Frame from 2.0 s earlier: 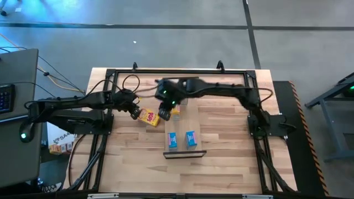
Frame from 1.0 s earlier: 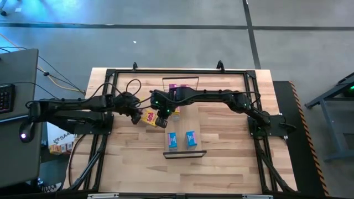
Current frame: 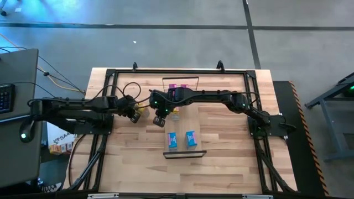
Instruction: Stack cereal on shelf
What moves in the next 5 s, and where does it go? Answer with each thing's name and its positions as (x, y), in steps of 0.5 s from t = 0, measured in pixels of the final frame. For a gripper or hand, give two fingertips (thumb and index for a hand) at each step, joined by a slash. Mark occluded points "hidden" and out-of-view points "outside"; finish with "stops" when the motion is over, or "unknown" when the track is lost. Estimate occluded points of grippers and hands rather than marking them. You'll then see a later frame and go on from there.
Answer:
yellow cereal box: (143, 111) (143, 110) (142, 109) (142, 109) (142, 109) (142, 109) (142, 109) (143, 108) (147, 106) (154, 109) (161, 112)
robot's left gripper: (136, 112)/(136, 112) (136, 113)/(136, 113) (132, 109)/(132, 109) (144, 96)/(144, 99) (142, 96)/(141, 106) (142, 97)/(138, 108) (144, 100)/(139, 109) (143, 103)/(139, 111) (143, 101)/(143, 105) (148, 106)/(151, 108) (157, 110)/(161, 111)
robot's right gripper: (157, 116)/(157, 116) (158, 116)/(158, 116) (152, 109)/(152, 109) (168, 102)/(168, 102) (190, 104)/(190, 104) (202, 109)/(202, 109) (203, 110)/(203, 110) (203, 110)/(203, 110) (202, 109)/(202, 109) stops

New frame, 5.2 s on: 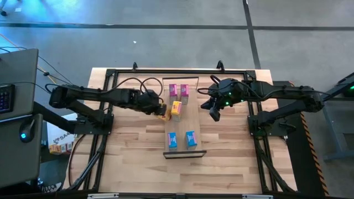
yellow cereal box: (164, 113) (166, 112) (167, 112) (168, 112) (168, 112) (168, 112) (168, 112) (170, 112) stops
robot's left gripper: (158, 110)/(161, 111) (159, 108)/(165, 109) (162, 108)/(168, 109) (161, 104)/(167, 106) (152, 90)/(154, 92) (157, 110)/(157, 110) (160, 114)/(160, 114) (164, 118)/(164, 118) (169, 118)/(169, 118) (164, 114)/(164, 114) (156, 102)/(156, 102)
robot's right gripper: (201, 107)/(201, 107) (201, 107)/(201, 107) (201, 107)/(201, 107) (200, 106)/(200, 106) (199, 106)/(199, 106) (199, 106)/(199, 106) (196, 104)/(196, 104) (195, 104)/(195, 104) (195, 105)/(195, 105) (203, 109)/(203, 109) (206, 97)/(206, 97)

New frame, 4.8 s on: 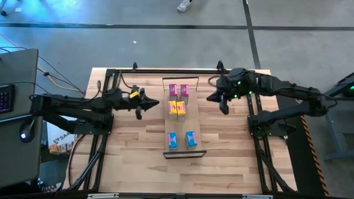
human hand: outside outside outside outside outside outside outside outside (3, 128)/(10, 127) (12, 126)/(19, 126) (23, 124)/(30, 124)
robot's left gripper: (160, 103)/(160, 103) (151, 104)/(151, 104) (141, 106)/(141, 106) (138, 108)/(138, 108) (138, 110)/(138, 110) (139, 110)/(139, 110) (139, 110)/(139, 110) (141, 111)/(140, 112) stops
robot's right gripper: (207, 100)/(207, 100) (206, 98)/(206, 98) (203, 93)/(203, 93) (204, 95)/(204, 95) (212, 101)/(212, 101) (223, 109)/(223, 109) (224, 109)/(224, 109) (222, 110)/(222, 110) stops

